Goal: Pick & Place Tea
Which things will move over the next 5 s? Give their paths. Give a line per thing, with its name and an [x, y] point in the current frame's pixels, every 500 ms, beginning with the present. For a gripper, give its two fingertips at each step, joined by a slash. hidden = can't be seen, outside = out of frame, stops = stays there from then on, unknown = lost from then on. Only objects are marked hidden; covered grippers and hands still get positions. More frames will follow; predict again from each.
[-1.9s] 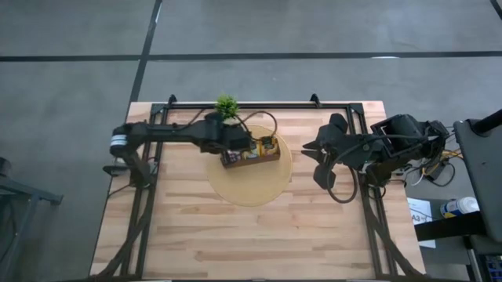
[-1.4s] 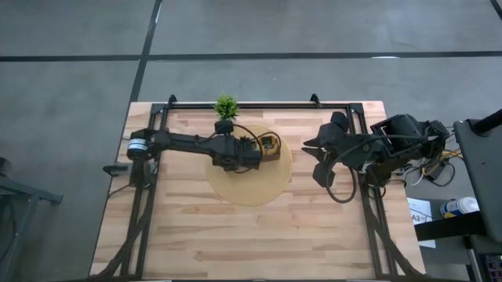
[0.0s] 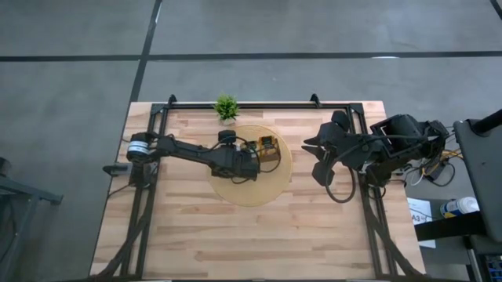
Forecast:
robot's left gripper: [230, 145]/[230, 145] [227, 145]/[227, 145] [225, 146]/[225, 146] [226, 143]/[226, 147] [233, 135]/[233, 141] [232, 135]/[232, 141] [228, 141]/[228, 147] [225, 141]/[226, 146] [227, 146]/[229, 151] [228, 144]/[230, 149] [225, 151]/[228, 155]
robot's right gripper: [303, 146]/[304, 143] [303, 146]/[304, 143] [303, 146]/[304, 142] [303, 146]/[304, 142] [303, 146]/[304, 142] [304, 146]/[305, 142] [305, 146]/[306, 143] [305, 146]/[306, 143] [305, 147]/[306, 143] [314, 155]/[315, 151] [320, 155]/[321, 151]

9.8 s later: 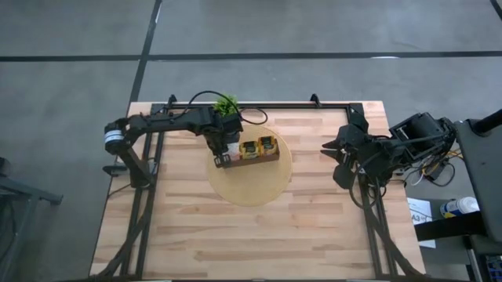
robot's left gripper: [223, 151]/[223, 151] [221, 152]/[221, 152] [219, 152]/[219, 152] [219, 153]/[219, 153] [220, 153]/[220, 153] [222, 151]/[222, 152] [224, 143]/[225, 150] [232, 146]/[232, 146] [241, 149]/[241, 149] [223, 148]/[223, 148] [220, 149]/[220, 149]
robot's right gripper: [321, 151]/[322, 147] [321, 151]/[322, 147] [321, 151]/[322, 147] [320, 151]/[322, 147] [320, 152]/[321, 148] [320, 152]/[321, 148] [320, 151]/[321, 147] [316, 152]/[317, 148] [303, 148]/[303, 147] [308, 148]/[308, 148] [305, 153]/[305, 153]

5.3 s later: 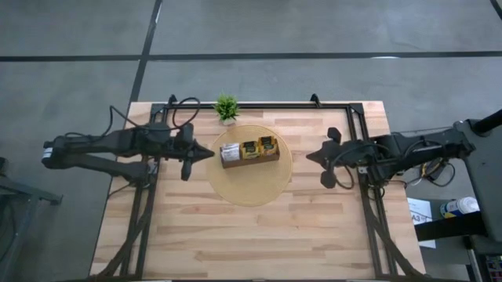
robot's left gripper: [215, 154]/[215, 154] [214, 158]/[214, 158] [208, 164]/[208, 164] [206, 166]/[206, 166] [205, 170]/[205, 170] [206, 174]/[206, 174] [205, 178]/[205, 178] [204, 180]/[204, 180] [204, 179]/[204, 179] [203, 177]/[203, 177] [200, 177]/[200, 177]
robot's right gripper: [306, 157]/[306, 157] [308, 166]/[308, 165] [320, 163]/[320, 163] [324, 166]/[324, 166] [321, 174]/[321, 174] stops

